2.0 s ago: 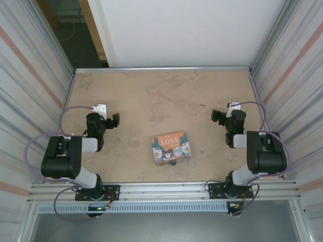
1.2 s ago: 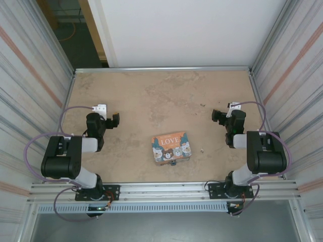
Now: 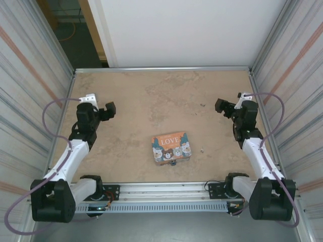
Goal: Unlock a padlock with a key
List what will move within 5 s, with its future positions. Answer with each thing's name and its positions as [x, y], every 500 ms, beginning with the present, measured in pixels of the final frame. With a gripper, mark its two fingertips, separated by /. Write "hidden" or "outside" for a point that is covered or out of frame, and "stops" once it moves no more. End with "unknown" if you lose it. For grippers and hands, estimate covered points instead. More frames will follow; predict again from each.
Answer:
orange LOVE tin box: [171, 148] [171, 148] [171, 148] [169, 144] [167, 139] [166, 132] [165, 125] [165, 118] stops
small blue padlock: [173, 163] [173, 163] [173, 163] [170, 159] [166, 153] [164, 146] [163, 138] [162, 131] stops
robot's left gripper: [92, 106]/[109, 102] [120, 128]/[134, 124] [146, 150]/[160, 148] [154, 151]/[168, 149] [152, 138]/[166, 134] [150, 120]/[163, 116] [150, 110]/[163, 106] [147, 110]/[160, 106] [134, 125]/[148, 122] [129, 135]/[143, 132] [129, 135]/[143, 132]
robot's right gripper: [221, 99]/[238, 104] [202, 124]/[216, 129] [188, 145]/[203, 149] [179, 148]/[192, 151] [174, 141]/[185, 144] [168, 131]/[178, 134] [166, 119]/[178, 124] [176, 115]/[191, 119] [194, 137]/[207, 140] [199, 149]/[208, 150] [199, 150]/[205, 151]

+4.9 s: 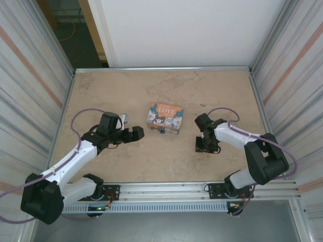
small silver key: hidden hidden hidden hidden [193, 132] [182, 126] [174, 124] [169, 123] [170, 123] stops
robot's left gripper: [129, 135]/[143, 132] [129, 135]/[143, 132] [129, 135]/[143, 132] [129, 134]/[143, 131] [137, 126]/[146, 120] [154, 117]/[159, 115] [165, 117]/[170, 116] [169, 117]/[171, 117] [170, 117]/[170, 117] [169, 116]/[169, 116] [168, 116]/[168, 116]
robot's right gripper: [199, 150]/[205, 151] [200, 149]/[203, 149] [201, 148]/[201, 148] [200, 146]/[201, 146] [195, 131]/[195, 132] [184, 122]/[184, 122] [175, 122]/[175, 122] [171, 121]/[171, 121] [171, 122]/[172, 122] [170, 118]/[173, 117] [168, 119]/[170, 118]

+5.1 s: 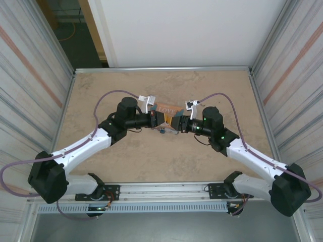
robot's left gripper: [168, 116]/[168, 116] [168, 116]/[168, 116] [168, 116]/[168, 116] [167, 115]/[168, 115] [164, 115]/[167, 114] [148, 116]/[155, 116] [147, 129]/[157, 128] [151, 126]/[159, 124] [153, 121]/[161, 119] [152, 121]/[159, 119] [150, 127]/[158, 126]
robot's right gripper: [168, 119]/[170, 118] [169, 121]/[172, 120] [167, 122]/[170, 121] [167, 121]/[167, 121] [169, 120]/[169, 120] [175, 119]/[175, 119] [174, 119]/[175, 119] [173, 122]/[174, 122] [172, 123]/[172, 123] [169, 124]/[170, 124] [167, 117]/[167, 117]

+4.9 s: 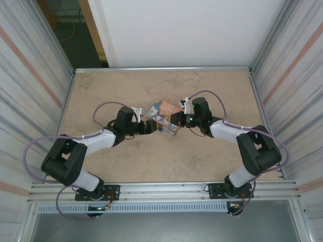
orange LOVE tin box: [165, 117] [165, 117] [165, 117] [166, 117] [167, 116] [168, 115] [168, 116] [169, 119] [171, 123] stops
small blue padlock: [160, 129] [160, 129] hidden hidden hidden hidden hidden [167, 131] [168, 132] stops
small silver key: [166, 118] [165, 118] [165, 118] [165, 118] [165, 117] [165, 117] [167, 116] [175, 130] [177, 143] [174, 142] [173, 141]
robot's left gripper: [150, 125]/[158, 124] [153, 127]/[161, 127] [158, 128]/[164, 128] [158, 125]/[164, 126] [161, 126]/[166, 127] [163, 126]/[167, 127] [163, 126]/[166, 127] [164, 130]/[167, 130] [166, 133]/[169, 132] stops
robot's right gripper: [168, 118]/[168, 118] [166, 118]/[166, 118] [166, 118]/[166, 118] [166, 118]/[166, 118] [166, 118]/[167, 118] [166, 118]/[167, 118] [167, 117]/[167, 117] [177, 128]/[177, 128] [177, 146]/[177, 146] [175, 146]/[176, 146] [175, 143]/[175, 143]

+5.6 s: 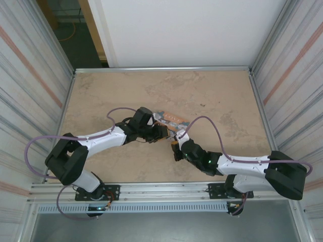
orange LOVE tin box: [170, 126] [170, 126] [170, 126] [169, 125] [168, 124] [168, 124] [168, 123] [168, 121] [173, 122] [176, 123] [177, 124]
small blue padlock: [169, 134] [169, 134] [169, 133] [168, 132] [167, 132] [167, 131] [167, 130] [169, 129] [172, 134] [174, 138] [174, 139]
small silver key: [172, 139] [171, 138] [171, 137] [171, 136] [170, 134] [170, 133] [169, 132] [170, 131] [174, 136] [175, 139] [176, 141]
robot's right gripper: [173, 142]/[173, 142] [172, 140]/[173, 140] [172, 140]/[172, 140] [171, 139]/[171, 139] [170, 137]/[170, 137] [169, 137]/[169, 137] [168, 135]/[168, 135] [169, 133]/[169, 133] [173, 138]/[173, 138] [175, 141]/[175, 141] [177, 143]/[177, 143]

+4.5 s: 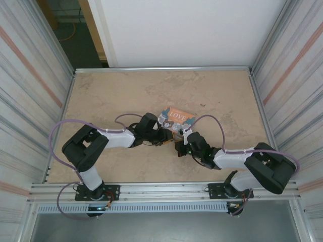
orange LOVE tin box: [176, 123] [177, 124] [177, 124] [177, 125] [177, 125] [177, 124] [177, 124] [177, 124] [176, 123] [174, 125] [171, 129]
small blue padlock: [174, 138] [174, 139] [174, 140] [175, 141] [174, 140] [174, 140] [173, 139] [173, 139] [173, 138] [170, 136] [167, 134]
small silver key: [175, 139] [176, 141] [177, 142] [177, 143] [176, 143] [175, 142] [175, 142] [175, 142] [174, 141] [172, 140] [168, 138]
robot's left gripper: [172, 138]/[175, 136] [167, 137]/[172, 133] [157, 140]/[162, 135] [160, 140]/[164, 135] [165, 142]/[168, 136] [169, 143]/[171, 138] [172, 141]/[173, 138] [174, 139]/[174, 137] [173, 137]/[173, 135] [170, 136]/[170, 135] [166, 133]/[167, 132]
robot's right gripper: [175, 141]/[175, 141] [177, 143]/[177, 143] [177, 143]/[178, 143] [177, 143]/[178, 143] [176, 142]/[177, 143] [176, 142]/[176, 142] [175, 142]/[175, 142] [175, 141]/[175, 142] [176, 138]/[179, 140] [178, 132]/[186, 131] [168, 146]/[175, 134]

